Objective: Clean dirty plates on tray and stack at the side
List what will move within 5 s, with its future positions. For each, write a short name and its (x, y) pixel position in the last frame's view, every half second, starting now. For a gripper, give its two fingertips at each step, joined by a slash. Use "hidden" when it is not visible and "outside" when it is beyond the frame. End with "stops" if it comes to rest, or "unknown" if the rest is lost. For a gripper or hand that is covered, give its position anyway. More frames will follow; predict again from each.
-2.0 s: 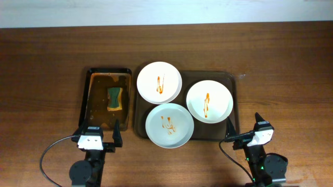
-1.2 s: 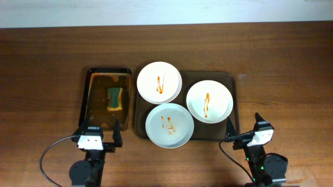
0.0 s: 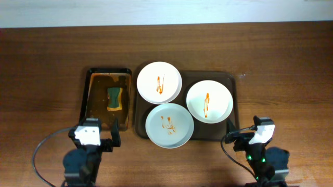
green and yellow sponge: (115, 99) (115, 99) (115, 99) (115, 99) (115, 99) (114, 99) (113, 101) (113, 100) (109, 81) (108, 71) (118, 94)
robot's left gripper: (87, 118)/(116, 119) (93, 111)/(120, 112) (98, 98)/(124, 99) (107, 99)/(123, 99) (111, 98)/(118, 98) (115, 101)/(115, 101) (113, 106)/(113, 106) (114, 102)/(114, 102) (107, 80)/(107, 80) (105, 66)/(105, 66) (111, 94)/(111, 94)
robot's right gripper: (229, 119)/(254, 117) (223, 107)/(248, 107) (209, 116)/(228, 116) (192, 127)/(204, 128) (190, 128)/(201, 129) (191, 128)/(201, 129) (189, 130)/(194, 130) (194, 129)/(194, 129) stops

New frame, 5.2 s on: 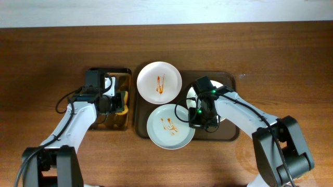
green and yellow sponge: (121, 103) (143, 107) (174, 118) (169, 122) (148, 109) (118, 100) stops
pale blue plate: (171, 126) (171, 126) (171, 126) (172, 125) (175, 124) (185, 110) (184, 105) (180, 94) (202, 92) (257, 83) (262, 92)
robot's left gripper: (122, 104)/(122, 104) (141, 100)/(141, 100) (175, 122)/(175, 122) (166, 120)/(166, 120) (150, 113)/(150, 113) (116, 102)/(116, 102) stops
robot's right gripper: (193, 127)/(193, 127) (193, 127)/(193, 127) (193, 128)/(193, 128) (193, 128)/(193, 128) (197, 127)/(197, 127) (205, 108)/(205, 108) (199, 97)/(199, 97) (194, 91)/(194, 91) (222, 90)/(222, 90) (288, 97)/(288, 97) (286, 102)/(286, 102)

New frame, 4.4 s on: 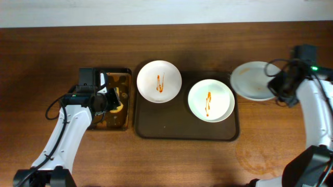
green and yellow sponge: (117, 100) (117, 100) (119, 93) (137, 82) (160, 76) (162, 78) (164, 80) (161, 81) (149, 84) (141, 76) (119, 85)
pale blue plate: (255, 81) (261, 90) (264, 96) stops
robot's left gripper: (114, 102)/(114, 102) (114, 102)/(114, 102) (117, 99)/(117, 99) (140, 75)/(140, 75) (159, 76)/(159, 76) (162, 77)/(162, 77) (165, 80)/(165, 80) (169, 85)/(169, 85) (151, 86)/(151, 86) (145, 75)/(145, 75) (117, 85)/(117, 85)
robot's right gripper: (279, 94)/(279, 94) (284, 102)/(284, 102) (261, 93)/(268, 97) (191, 73)/(202, 71) (183, 78)/(189, 78) (180, 81)/(185, 81) (177, 83)/(180, 83) (180, 84)/(181, 84) (180, 85)/(180, 85) (188, 83)/(188, 83) (203, 70)/(205, 70)

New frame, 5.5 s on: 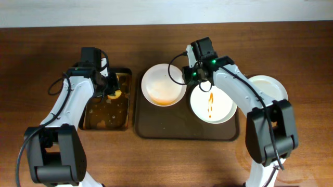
pinkish white plate: (164, 85) (163, 86) (181, 77) (184, 67) (219, 65) (258, 84) (264, 95) stops
cream white plate: (214, 102) (214, 102) (214, 102) (214, 102) (214, 102) (214, 102) (214, 102) (213, 102) (210, 101) (206, 101) (202, 101)
dark brown tray: (186, 105) (186, 105) (186, 105) (186, 105) (186, 105) (186, 105) (186, 105) (186, 105) (184, 105) (180, 105) (177, 105)
robot's right gripper: (183, 77)/(190, 75) (183, 83)/(183, 83) (201, 69)/(201, 69) (198, 62)/(198, 62) (236, 64)/(237, 64) (290, 97)/(290, 97) (252, 102)/(257, 104) (244, 112)/(244, 112) (236, 103)/(236, 103) (229, 103)/(231, 103) (227, 107)/(232, 108)

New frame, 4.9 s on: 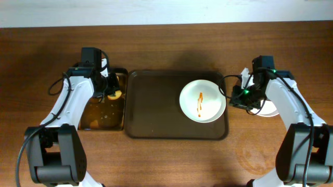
green and yellow sponge: (114, 87) (114, 87) (126, 87) (178, 103) (180, 106) (176, 105) (185, 113) (161, 104) (136, 94) (120, 90) (117, 93)
cream white plate: (202, 101) (202, 101) (184, 103) (180, 105) (180, 105) (180, 105) (180, 105) (181, 104) (182, 103) (192, 99) (215, 89)
robot's left gripper: (114, 89)/(114, 89) (114, 89)/(114, 89) (126, 88)/(126, 88) (181, 104)/(181, 104) (180, 107)/(180, 107) (177, 106)/(177, 106) (187, 114)/(187, 114) (166, 100)/(166, 100) (148, 92)/(148, 92) (107, 89)/(107, 89) (108, 98)/(108, 98)
robot's right gripper: (229, 104)/(234, 105) (220, 111)/(225, 113) (205, 107)/(205, 107) (201, 109)/(201, 109) (201, 110)/(201, 110) (201, 110)/(201, 110) (201, 110)/(201, 110) (201, 110)/(201, 110) (200, 110)/(200, 110) (220, 92)/(220, 92) (215, 80)/(216, 80)

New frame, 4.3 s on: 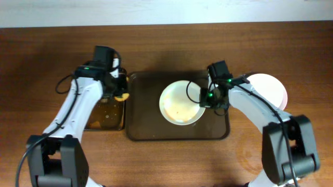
green and yellow sponge: (122, 89) (118, 92) (114, 94) (111, 97) stops
cream white plate: (182, 102) (206, 93) (229, 84) (251, 79) (263, 95) stops
robot's left gripper: (121, 90)/(121, 90) (108, 97)/(108, 97) (108, 97)/(108, 97) (111, 100)/(111, 100) (103, 95)/(117, 95) (114, 94)/(114, 94) (111, 93)/(113, 93) (105, 97)/(110, 97) (107, 101)/(113, 100) (106, 105)/(113, 104) (96, 121)/(120, 119)
robot's right gripper: (205, 102)/(206, 102) (226, 82)/(226, 82) (220, 77)/(220, 77) (286, 92)/(286, 92) (268, 100)/(277, 107) (253, 99)/(262, 104) (252, 100)/(262, 105) (252, 100)/(262, 106) (252, 100)/(262, 106) (253, 101)/(261, 106) (221, 101)/(245, 103)

